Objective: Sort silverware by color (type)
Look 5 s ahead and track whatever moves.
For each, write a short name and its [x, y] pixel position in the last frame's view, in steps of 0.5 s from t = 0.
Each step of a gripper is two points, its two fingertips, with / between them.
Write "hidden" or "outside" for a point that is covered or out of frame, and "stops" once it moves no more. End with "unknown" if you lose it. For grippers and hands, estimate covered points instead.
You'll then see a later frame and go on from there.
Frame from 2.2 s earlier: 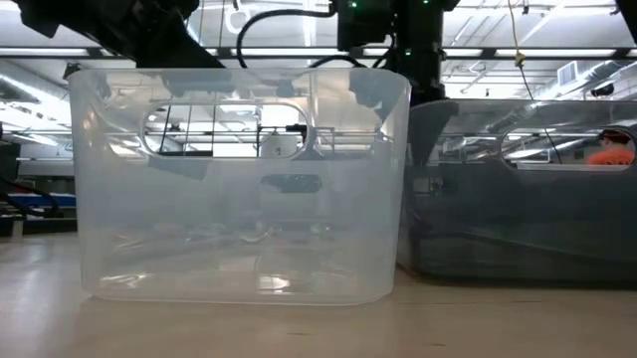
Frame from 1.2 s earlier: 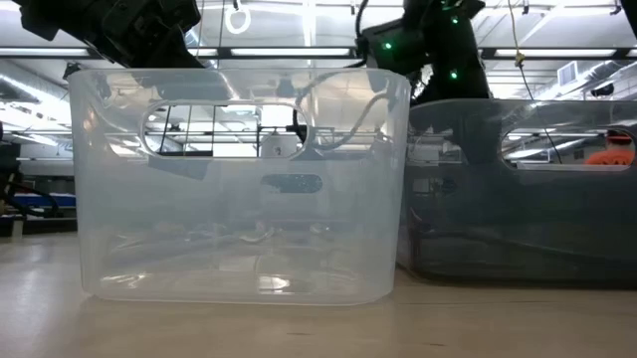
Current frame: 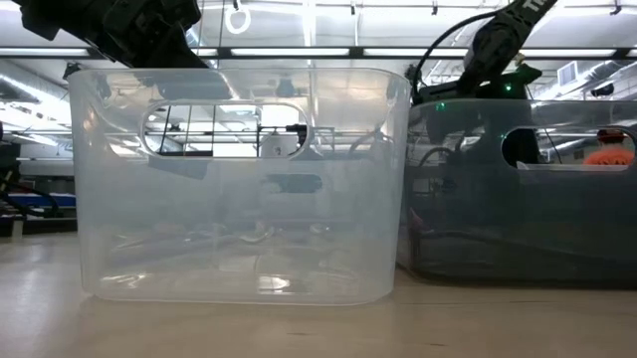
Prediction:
gray-handled spoon: hidden hidden hidden hidden hidden hidden [359, 64] [345, 16] [338, 8] [332, 8] [313, 12]
robot's left gripper: [231, 99]/[229, 91] [231, 99]/[229, 91] [232, 97]/[230, 89] [232, 98]/[230, 90] [232, 98]/[230, 90] [232, 98]/[230, 89] [232, 98]/[231, 89] [232, 97]/[232, 87] [220, 117]/[219, 108] [204, 134]/[202, 125] [246, 69]/[243, 54]
robot's right gripper: [527, 245]/[534, 238] [525, 245]/[528, 243] [526, 245]/[527, 244] [513, 231]/[515, 230] [425, 171]/[428, 173] [383, 127]/[386, 130] [354, 56]/[355, 60] outside/[341, 0] outside outside outside

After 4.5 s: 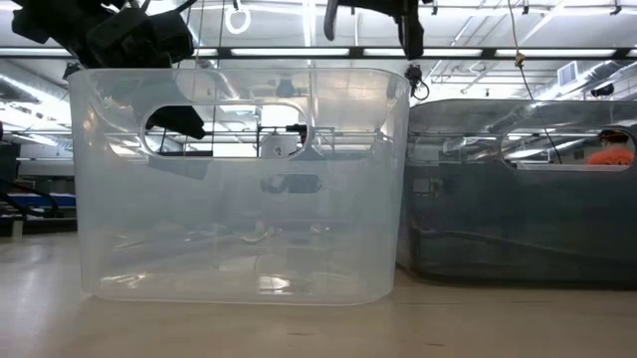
gray-handled spoon: [332, 8] [313, 12] [295, 12] [293, 12] [293, 15] [292, 21] [289, 31] [284, 40] [277, 46] [264, 50] [262, 62]
robot's left gripper: [204, 134]/[202, 125] [246, 69]/[243, 54] [276, 33]/[271, 1] [306, 14]/outside [311, 15]/[311, 0] [311, 17]/[311, 10] [310, 26]/[310, 22] [305, 53]/[305, 49] [301, 50]/[301, 46] [281, 43]/[282, 37] [279, 87]/[281, 81]
robot's right gripper: outside outside outside outside outside outside outside/[301, 8] outside/[326, 12] [367, 45]/[376, 61] [377, 71]/[386, 81] [389, 66]/[392, 77]

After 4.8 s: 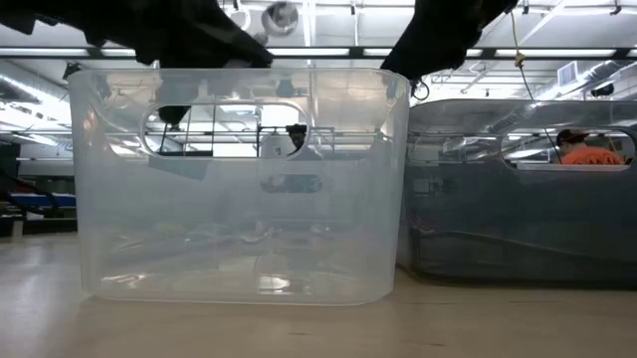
gray-handled spoon: [253, 53] [277, 77] [276, 78] [273, 104] [259, 119] [252, 148] [240, 189] [228, 244] [225, 256] stops
robot's left gripper: [270, 68]/[272, 62] [300, 93]/[303, 87] [299, 97]/[304, 91] [295, 127]/[301, 122] [268, 155]/[274, 150] [260, 191]/[267, 187] [249, 198]/[272, 185] [290, 121]/[308, 108] [310, 139]/[325, 132] [283, 166]/[299, 163] [226, 177]/[243, 178]
robot's right gripper: [383, 72]/[388, 83] [406, 47]/[404, 62] [440, 74]/[434, 80] [470, 83]/[459, 86] [479, 80]/[466, 83] [481, 89]/[466, 92] [488, 92]/[470, 96] [487, 92]/[470, 96] [489, 98]/[471, 100] [493, 100]/[474, 103] [502, 111]/[482, 113]

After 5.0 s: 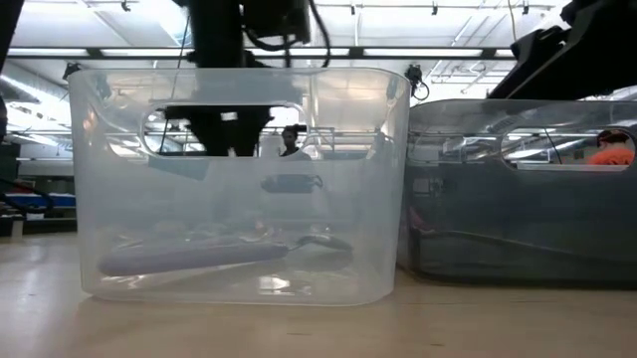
gray-handled spoon: [225, 256] [225, 256] [223, 255] [217, 254] [211, 252] stops
purple metallic spoon: hidden hidden hidden hidden hidden hidden hidden [134, 245] [131, 224] [174, 191] [205, 145]
robot's left gripper: [226, 177]/[243, 178] [163, 183]/[178, 188] [166, 217]/[182, 223] [171, 220]/[188, 224] [166, 198]/[181, 199] [161, 222]/[179, 220] [151, 247]/[170, 247] [149, 251]/[153, 251] [154, 228]/[157, 228] [169, 189]/[173, 189] [190, 144]/[194, 143]

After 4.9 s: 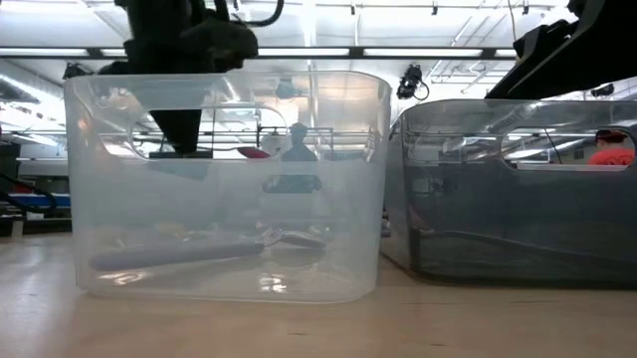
purple metallic spoon: [203, 150] [214, 124] [294, 74] [348, 29] hidden hidden hidden hidden hidden hidden hidden
robot's left gripper: [187, 152]/[190, 152] [207, 127]/[211, 126] [282, 92]/[284, 90] [344, 34]/[346, 32] outside outside outside outside outside outside outside
robot's right gripper: [508, 101]/[486, 107] [508, 102]/[485, 107] [458, 69]/[449, 82] outside outside outside outside outside outside outside outside

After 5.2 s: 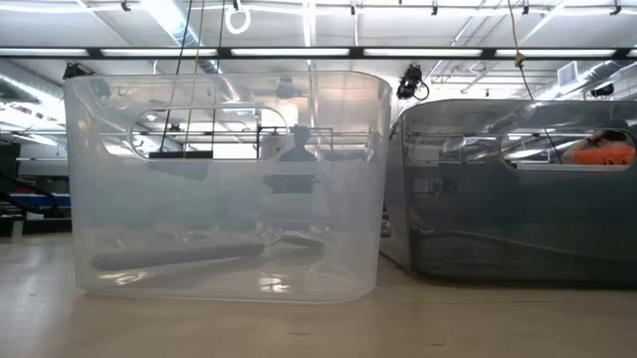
purple metallic spoon: hidden [426, 2] [443, 49] [484, 111] [506, 139] [514, 146] [515, 150] [513, 192] hidden hidden hidden
dark gray plastic bin: [527, 193] [527, 193] [527, 193] [527, 193] [528, 193] [530, 193] [530, 193] [532, 177] [528, 189] stops
robot's left gripper: outside outside outside outside outside [259, 29]/[252, 15] [261, 49]/[259, 36] [264, 42]/[262, 27] stops
robot's right gripper: outside outside [394, 48]/[396, 52] [427, 112]/[429, 115] [460, 155]/[462, 158] [460, 162]/[462, 165] [457, 168]/[459, 171] [464, 211]/[467, 213] [442, 196]/[446, 199] [444, 192]/[459, 206] [465, 147]/[483, 166]

